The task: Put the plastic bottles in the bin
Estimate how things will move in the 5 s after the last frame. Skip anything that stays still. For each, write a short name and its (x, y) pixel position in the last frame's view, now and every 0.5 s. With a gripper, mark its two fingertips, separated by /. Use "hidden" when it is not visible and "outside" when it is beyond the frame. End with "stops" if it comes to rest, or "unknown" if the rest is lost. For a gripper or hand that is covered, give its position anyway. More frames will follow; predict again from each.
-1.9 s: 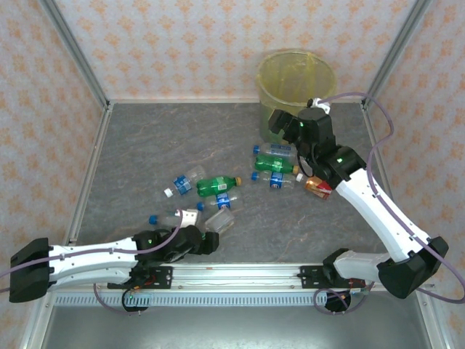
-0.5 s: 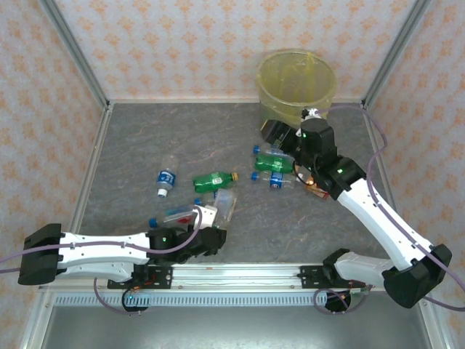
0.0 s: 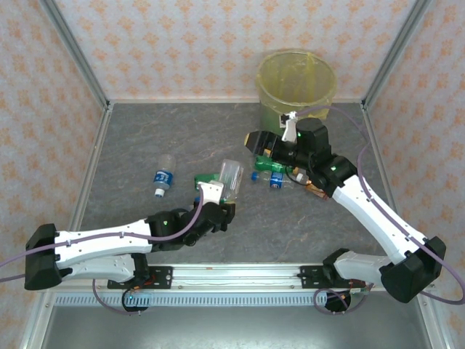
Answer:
clear bottle with green neck band: (229, 183) (235, 174) (238, 170) (255, 143) (290, 94) (300, 77) (294, 75) hidden hidden hidden hidden
robot's left gripper: (222, 200)/(232, 203) (228, 191)/(238, 195) (226, 190)/(240, 195) (215, 176)/(243, 183) (198, 165)/(225, 167) (184, 166)/(210, 165) (176, 168)/(203, 165) (171, 167)/(199, 162) (164, 175)/(190, 166) (151, 191)/(171, 181) (157, 194)/(174, 185)
robot's right gripper: (246, 140)/(263, 146) (230, 160)/(246, 164) (232, 162)/(241, 163) (259, 126)/(269, 130) (301, 75)/(313, 83) (315, 51)/(327, 60) (288, 54)/(313, 67) (288, 55)/(314, 68) (279, 70)/(306, 81) (267, 84)/(294, 92) (262, 85)/(290, 93)

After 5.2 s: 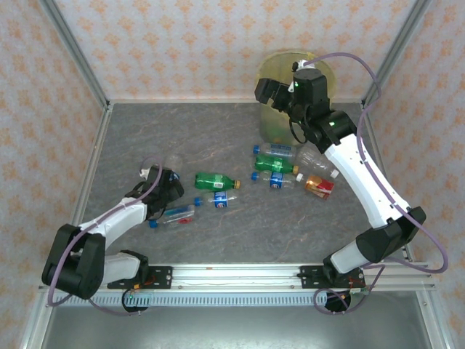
blue-label bottle with white cap: (171, 175) (172, 172) (171, 163) (185, 144) (206, 135) (216, 135) (220, 131) (264, 95) (291, 75) (289, 71) (279, 95)
robot's left gripper: (160, 194)/(176, 187) (169, 191)/(180, 186) (172, 187)/(178, 184) (182, 161)/(188, 160) (206, 157)/(212, 159) (212, 155)/(219, 157) (208, 153)/(223, 157) (195, 148)/(223, 154) (192, 150)/(219, 155) (190, 152)/(217, 156) (185, 152)/(213, 155)
robot's right gripper: (262, 85)/(290, 93) (262, 85)/(290, 93) (261, 86)/(289, 93) (238, 93)/(264, 96) (218, 107)/(238, 107) (208, 122)/(224, 121) (211, 119)/(222, 119) (264, 78)/(276, 83) (299, 56)/(313, 63) (292, 54)/(307, 60) (277, 57)/(303, 66)

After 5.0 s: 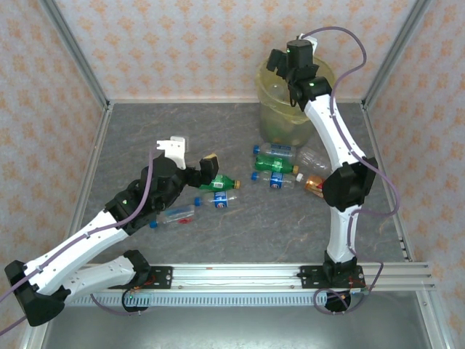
robot's left gripper: (185, 152)/(213, 155) (181, 160)/(209, 160) (165, 190)/(187, 178) (165, 216)/(177, 195) (176, 227)/(184, 204) (184, 221)/(191, 198) (184, 221)/(190, 200) (181, 225)/(186, 204) (178, 230)/(182, 209) (184, 228)/(189, 208) (184, 223)/(187, 211)
robot's right gripper: (277, 57)/(303, 66) (276, 59)/(305, 68) (265, 96)/(293, 101) (268, 116)/(295, 119) (273, 124)/(300, 127) (278, 128)/(304, 131) (280, 129)/(307, 132) (282, 131)/(309, 134) stops

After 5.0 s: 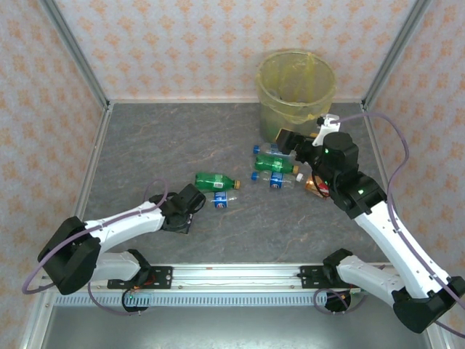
blue-capped clear bottle with red mark: hidden hidden (175, 140) (196, 133) (226, 131) (243, 135) (252, 137) (255, 137) (283, 116) (306, 82) (299, 74)
robot's left gripper: (184, 223)/(187, 211) (177, 209)/(183, 197) (180, 167)/(192, 159) (198, 149)/(213, 149) (224, 146)/(239, 152) (241, 151)/(255, 159) (245, 153)/(258, 162) (240, 150)/(263, 164) (207, 146)/(237, 155) (193, 150)/(223, 153) (181, 159)/(210, 158)
robot's right gripper: (283, 131)/(310, 135) (281, 128)/(307, 133) (278, 113)/(304, 119) (265, 94)/(287, 97) (240, 96)/(258, 96) (235, 110)/(248, 108) (243, 116)/(251, 115) (249, 114)/(256, 113) (288, 88)/(296, 90) (320, 57)/(328, 62) (313, 55)/(319, 60)

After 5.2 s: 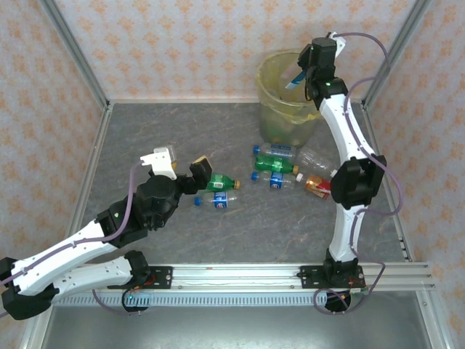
blue-capped clear bottle with red mark: (296, 71) (291, 104) stops
robot's left gripper: (175, 161)/(204, 157) (175, 162)/(203, 158) (181, 163)/(210, 160) (184, 175)/(210, 168) (187, 199)/(208, 184) (192, 218)/(204, 197) (203, 219)/(214, 198) (214, 221)/(223, 199) (216, 219)/(225, 197) (218, 219)/(227, 198) (224, 212)/(234, 192)
robot's right gripper: (309, 50)/(315, 55) (291, 45)/(313, 59) (304, 48)/(329, 63) (293, 102)/(318, 112) (296, 120)/(320, 130) (295, 123)/(319, 133) (297, 128)/(320, 137) (297, 130)/(320, 139) (305, 126)/(327, 140) stops

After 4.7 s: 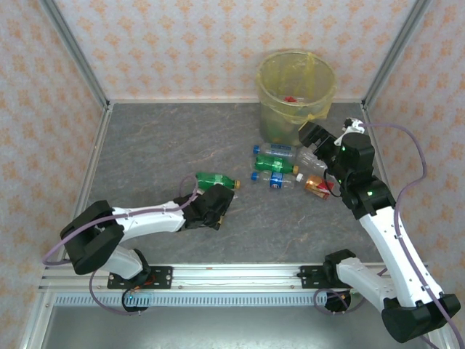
blue-label bottle with blue cap: (217, 199) hidden hidden hidden hidden hidden hidden hidden (238, 156) (247, 157) (251, 159)
robot's left gripper: (220, 216)/(230, 196) (227, 212)/(236, 192) (225, 208)/(233, 190) (222, 207)/(230, 190) (221, 204)/(227, 190) (210, 202)/(218, 190) (211, 185)/(225, 179) (224, 172)/(239, 173) (236, 169)/(251, 174) (242, 170)/(256, 176) (244, 171)/(259, 178)
robot's right gripper: (307, 126)/(327, 140) (306, 128)/(326, 142) (306, 129)/(327, 143) (306, 129)/(327, 143) (306, 131)/(327, 144) (305, 128)/(326, 142) (295, 125)/(317, 135) (282, 121)/(298, 128) (268, 120)/(280, 124) (251, 129)/(263, 130) (239, 138)/(250, 138)

